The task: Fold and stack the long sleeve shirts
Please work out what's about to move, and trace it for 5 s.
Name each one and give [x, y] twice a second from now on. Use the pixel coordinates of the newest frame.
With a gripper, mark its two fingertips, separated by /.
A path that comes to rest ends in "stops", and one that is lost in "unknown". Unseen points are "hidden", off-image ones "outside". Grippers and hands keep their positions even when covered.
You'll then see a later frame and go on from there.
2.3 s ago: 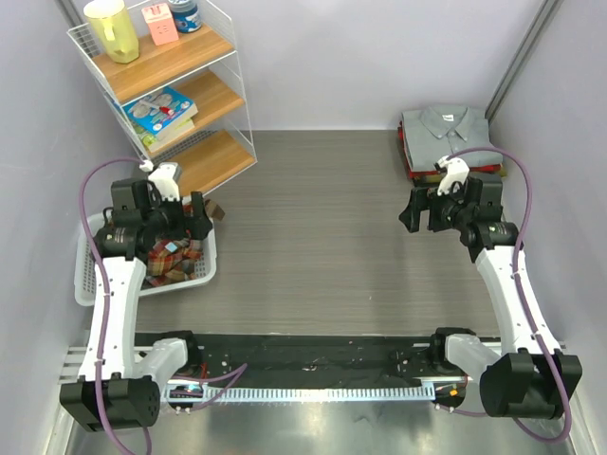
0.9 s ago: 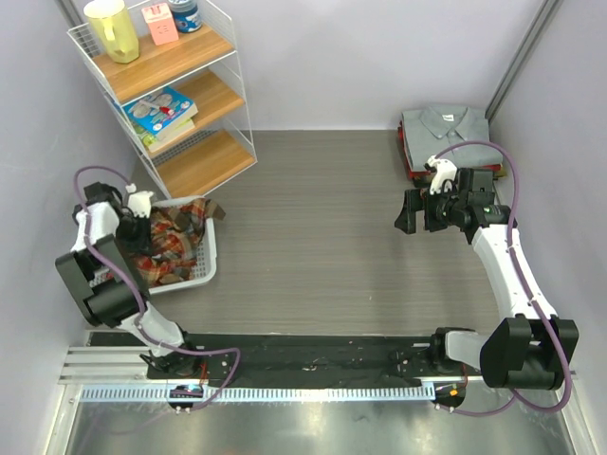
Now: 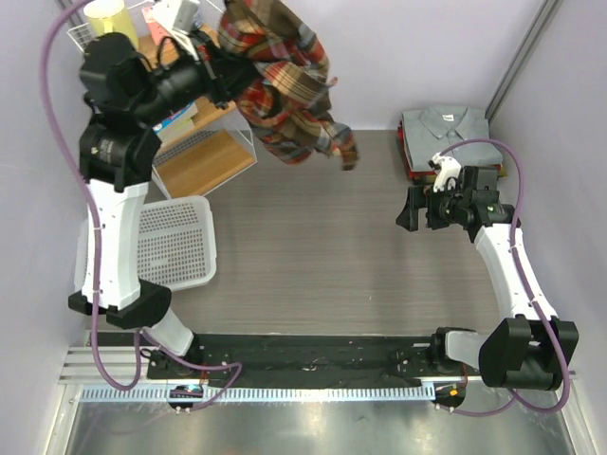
plaid long sleeve shirt: [283, 83] [317, 193] [338, 261] [339, 254] [343, 238] [351, 211] [354, 212] [346, 208] [340, 217] [336, 225] [332, 231]
robot's left gripper: [260, 61]/[261, 62] [317, 211]/[337, 237] [261, 230]/[279, 250] [259, 253]/[267, 264] [259, 239]/[259, 239] [260, 226]/[270, 238] [276, 249]/[277, 250] [262, 190]/[262, 191] [249, 204]/[249, 204] [235, 277]/[235, 277] [234, 312]/[234, 312]
robot's right gripper: [398, 220]/[426, 215] [404, 213]/[431, 210] [381, 240]/[405, 229] [381, 270]/[386, 267] [387, 187]/[387, 187] [397, 195]/[397, 194] [396, 204]/[397, 204] [399, 206]/[401, 205] [396, 208]/[404, 202] [401, 216]/[418, 207] [357, 216]/[372, 207]

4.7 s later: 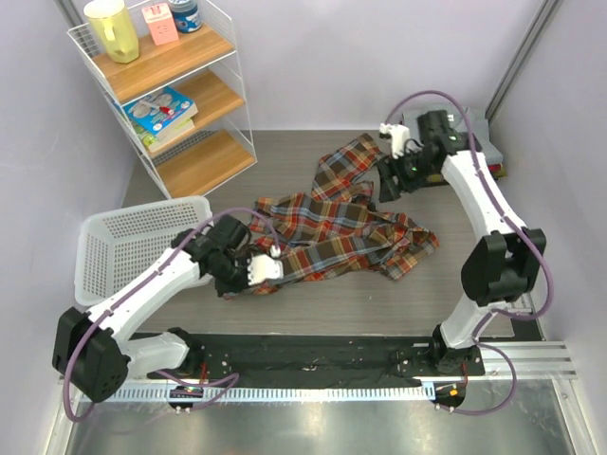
plaid long sleeve shirt: [336, 227] [330, 233] [328, 235] [340, 218] [350, 203] [353, 201] [343, 226] [341, 229] [343, 227] [346, 223] [344, 227]
robot's left gripper: [239, 292]/[239, 292] [235, 310]/[235, 310] [234, 305]/[234, 306] [233, 221]/[233, 221] [240, 186]/[240, 186] [250, 196]/[250, 196] [235, 260]/[242, 275] [255, 281]/[261, 302] [266, 286]/[271, 308] [260, 260]/[260, 261] [253, 287]/[253, 287]
robot's right gripper: [380, 200]/[396, 191] [354, 224]/[369, 214] [350, 221]/[351, 220] [387, 138]/[387, 138] [425, 104]/[425, 103] [423, 94]/[423, 94] [406, 175]/[406, 174] [402, 198]/[403, 198] [404, 198]/[404, 197] [410, 184]/[410, 184] [397, 283]/[404, 269]

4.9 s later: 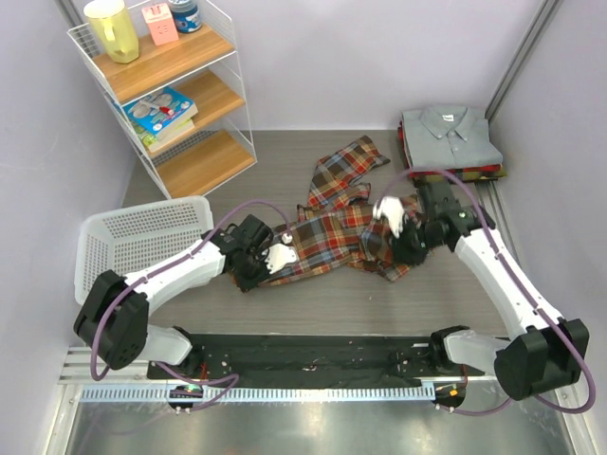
plaid long sleeve shirt: [343, 227] [345, 227] [345, 227] [345, 228] [344, 235] [343, 241] [343, 243] [342, 242] [339, 241] [360, 200] [402, 156]
robot's left gripper: [253, 286]/[254, 286] [253, 287]/[253, 287] [254, 287]/[254, 287] [254, 288]/[254, 288] [254, 283]/[254, 283] [255, 279]/[255, 279] [256, 279]/[256, 279] [256, 280]/[256, 280] [254, 274]/[254, 275] [243, 166]/[243, 166] [206, 127]/[206, 128]
robot's right gripper: [394, 262]/[396, 257] [413, 223]/[432, 218] [411, 209]/[425, 212] [415, 212]/[416, 213] [418, 160]/[419, 160] [386, 257]/[394, 237] [421, 277]/[426, 258] [410, 303]/[411, 281] [413, 264]/[413, 264] [463, 117]/[463, 117] outside

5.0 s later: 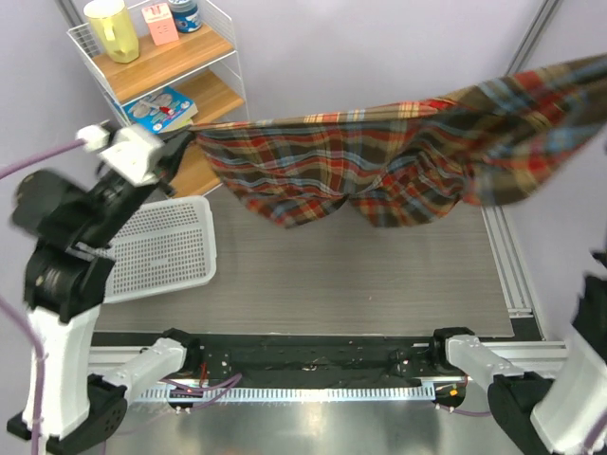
plaid long sleeve shirt: [406, 152] [376, 205] [354, 236] [332, 265] [326, 269] [330, 260] [333, 251] [332, 242] [332, 236] stops
robot's left gripper: [195, 125]/[195, 125] [184, 96]/[184, 97] [248, 166]/[253, 170] [236, 183]/[254, 198] [243, 254]/[254, 263] [238, 217]/[249, 224] [245, 237]/[259, 251] [242, 272]/[250, 283] [254, 251]/[264, 269] [251, 277]/[260, 297] [254, 298]/[256, 323]
robot's right gripper: outside outside [399, 135]/[420, 118] [427, 182]/[453, 159] [418, 267]/[427, 259] [428, 227]/[440, 216] [429, 249]/[442, 236] [427, 274]/[439, 264] [434, 265]/[445, 248] [432, 314]/[434, 296] [437, 287]/[437, 286]

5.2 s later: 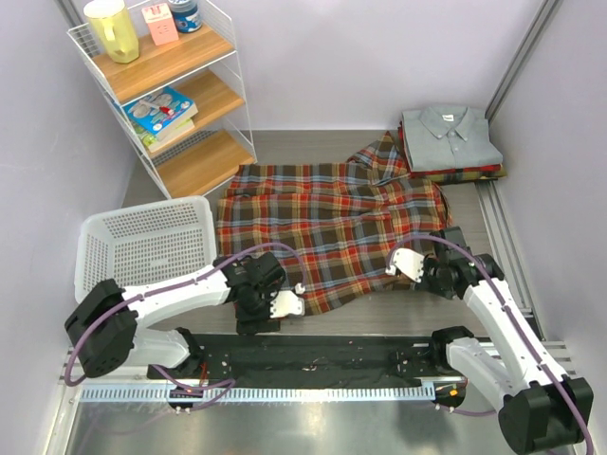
plaid long sleeve shirt: [329, 233] [331, 222] [333, 211] [335, 209] [336, 209] [336, 209] [335, 208] [335, 208] [346, 208] [346, 211] [335, 237]
robot's left gripper: [253, 310]/[252, 333] [249, 315]/[249, 315] [242, 234]/[242, 234] [237, 223]/[237, 223] [237, 224]/[237, 224] [237, 224]/[237, 224] [237, 224]/[237, 224] [237, 225]/[237, 225] [236, 209]/[237, 209] [230, 264]/[231, 265] [232, 275]/[235, 295]
robot's right gripper: [438, 287]/[438, 286] [443, 292]/[443, 292] [412, 195]/[412, 194] [426, 194]/[440, 181] [435, 245]/[446, 243] [433, 245]/[447, 243] [432, 243]/[435, 243] [446, 201]/[447, 201] [470, 167]/[470, 167] [491, 210]/[491, 210] [470, 240]/[470, 240]

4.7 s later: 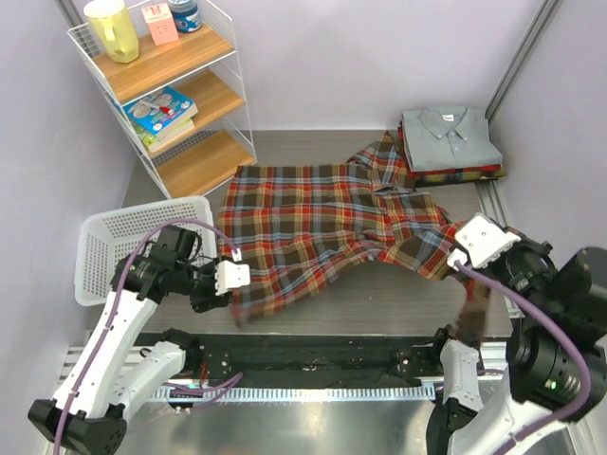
plaid long sleeve shirt: [340, 227] [334, 241] [335, 243] [337, 245] [340, 246] [339, 243] [336, 236] [332, 235] stops
robot's left gripper: [227, 285]/[228, 304] [237, 271]/[242, 290] [245, 291]/[248, 304] [231, 298]/[233, 306] [254, 256]/[258, 267] [245, 253]/[250, 259] [240, 235]/[250, 247] [256, 238]/[266, 256] [258, 240]/[267, 258] [272, 252]/[276, 272] [289, 275]/[293, 296]
robot's right gripper: [489, 216]/[490, 215] [459, 255]/[459, 255] [451, 290]/[452, 289] [464, 257]/[481, 228] [417, 251]/[426, 243] [414, 247]/[424, 241] [420, 238]/[435, 225] [426, 266]/[427, 265] [393, 262]/[393, 260] [400, 292]/[404, 260] [380, 271]/[379, 241]

